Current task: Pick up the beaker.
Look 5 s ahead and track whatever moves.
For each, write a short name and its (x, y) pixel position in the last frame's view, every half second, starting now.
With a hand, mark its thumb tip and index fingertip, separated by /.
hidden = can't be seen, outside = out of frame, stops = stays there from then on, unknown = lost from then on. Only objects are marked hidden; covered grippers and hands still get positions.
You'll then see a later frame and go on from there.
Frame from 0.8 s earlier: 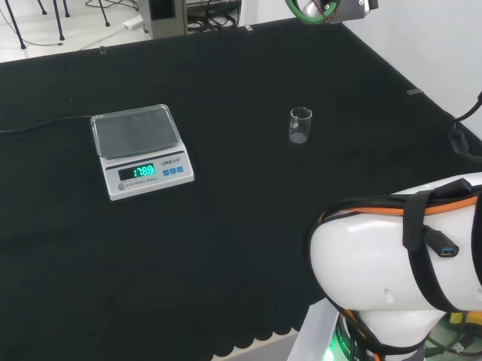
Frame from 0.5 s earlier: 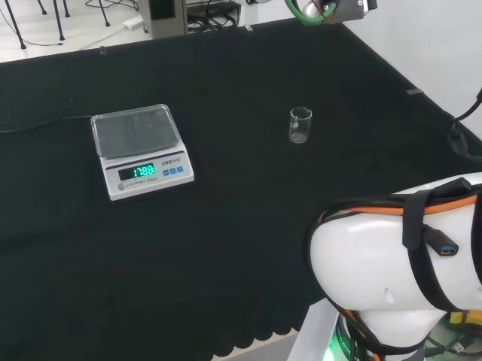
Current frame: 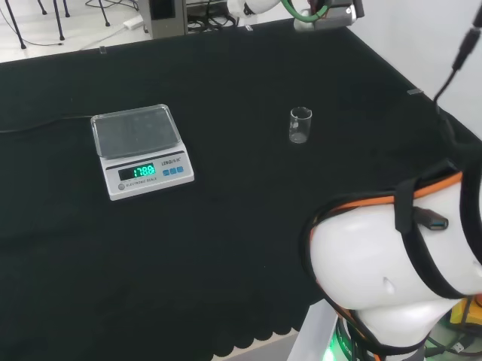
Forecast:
white robot hand: (234, 13)/(245, 0) (240, 36)/(255, 5) (248, 43)/(261, 14) (255, 49)/(267, 24) (263, 58)/(274, 35) (268, 76)/(282, 50) (274, 93)/(290, 64) (279, 110)/(294, 81) (284, 124)/(293, 93) (291, 131)/(293, 101) (294, 132)/(294, 107)

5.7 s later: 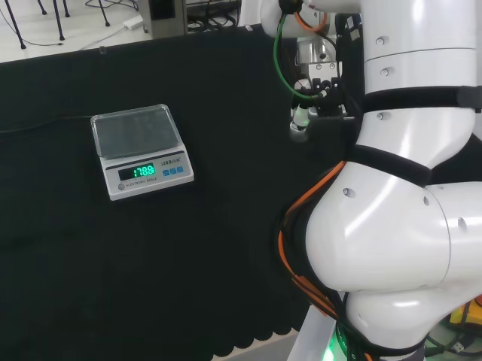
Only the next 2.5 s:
small clear glass beaker: (300, 125) (299, 119) (296, 113) (295, 100) (294, 85) (293, 71)
white robot hand: (296, 132)/(294, 115) (294, 126)/(293, 109) (291, 120)/(291, 103) (290, 107)/(289, 89) (289, 92)/(287, 73) (288, 77)/(285, 58)

